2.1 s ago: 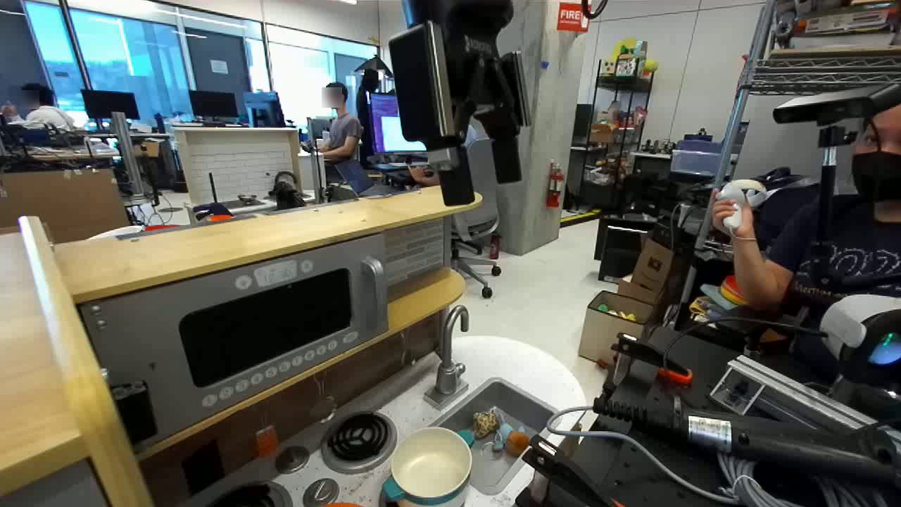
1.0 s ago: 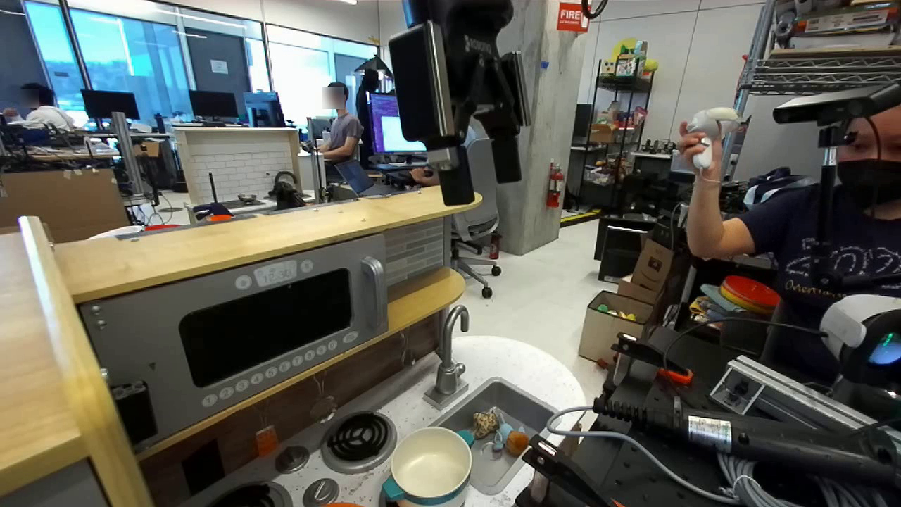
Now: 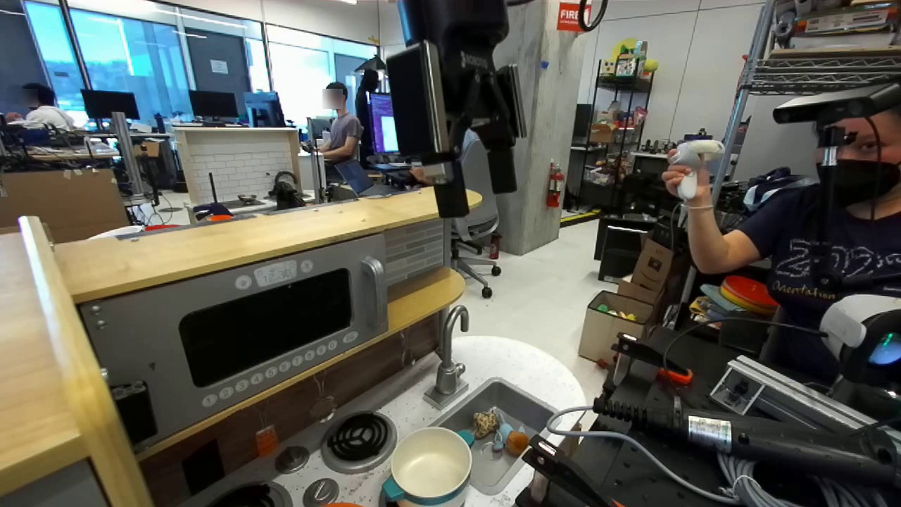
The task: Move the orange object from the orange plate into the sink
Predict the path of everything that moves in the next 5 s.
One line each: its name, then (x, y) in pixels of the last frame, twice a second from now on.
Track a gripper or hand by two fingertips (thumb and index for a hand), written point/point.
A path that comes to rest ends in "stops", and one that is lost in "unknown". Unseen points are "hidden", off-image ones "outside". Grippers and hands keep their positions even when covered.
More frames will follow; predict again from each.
operator's hand holding controller: (694, 163)/(683, 170) (678, 206)/(662, 211) (662, 249)/(642, 251) (643, 276)/(623, 279) (628, 292)/(608, 296) (615, 304)/(596, 308) (602, 316)/(583, 319) (596, 323)/(577, 326) (595, 325)/(575, 330) (598, 315)/(578, 319) (613, 279)/(594, 281)
gripper: (504, 192)/(460, 215) (491, 278)/(448, 319) (486, 361)/(453, 419) (467, 418)/(433, 481) (437, 457)/outside (398, 477)/outside (378, 498)/outside outside outside outside outside

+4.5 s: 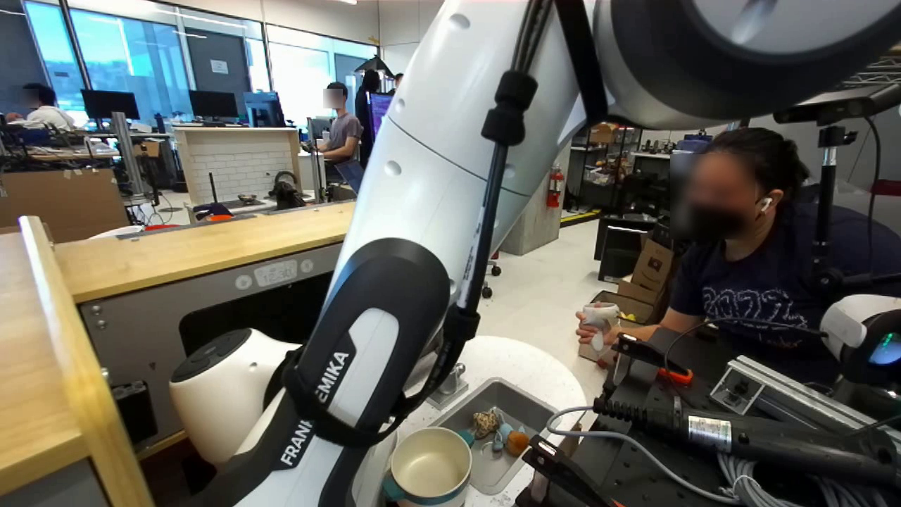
orange toy carrot: hidden hidden (358, 504) (400, 476) (471, 421) (511, 377) (516, 364) (510, 374) (518, 409) (505, 411) (502, 420)
operator's hand holding controller: (598, 314)/(579, 318) (614, 276)/(596, 278) (649, 249)/(629, 252) (690, 236)/(672, 238) (708, 232)/(690, 233) (702, 241)/(683, 245) (691, 262)/(672, 267) (685, 283)/(666, 289) (692, 296)/(672, 302) (683, 297)/(665, 304) (683, 300)/(663, 307)
gripper: outside outside outside (374, 480)/(367, 493) (463, 427)/(457, 437) (500, 377)/(493, 383) (513, 357)/(506, 361) (501, 373)/(494, 377) (517, 409)/(511, 414) (502, 407)/(496, 412) (496, 417)/(490, 422)

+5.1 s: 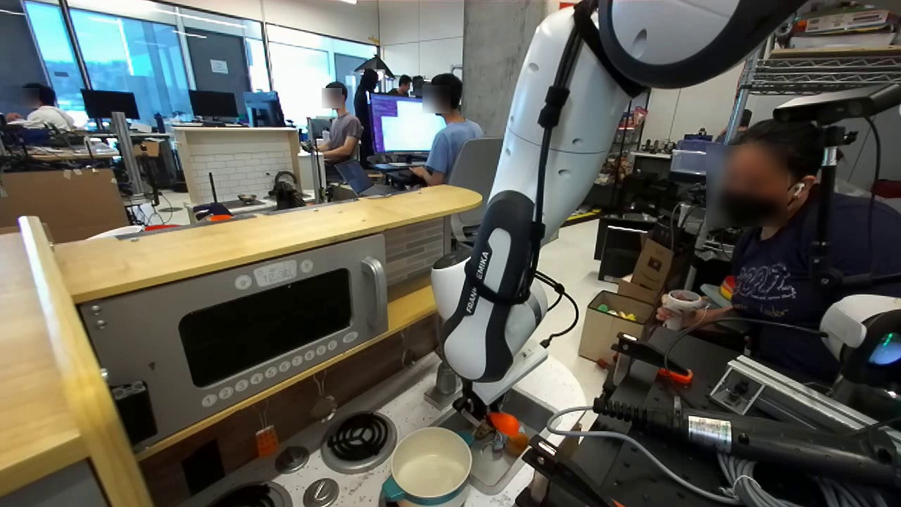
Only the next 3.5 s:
orange toy carrot: (503, 422) (498, 445) (496, 458) stops
operator's hand holding controller: (681, 300)/(662, 307) (687, 290)/(666, 296) (700, 274)/(680, 277) (721, 248)/(700, 246) (745, 219)/(723, 216) (781, 191)/(757, 191) (791, 187)/(768, 190) (790, 197)/(766, 200)
gripper: (496, 418)/(490, 424) (496, 413)/(480, 428) (494, 402)/(463, 431) (493, 386)/(463, 417) (503, 370)/(472, 403) (532, 365)/(497, 401) (573, 351)/(537, 391) (599, 340)/(568, 384)

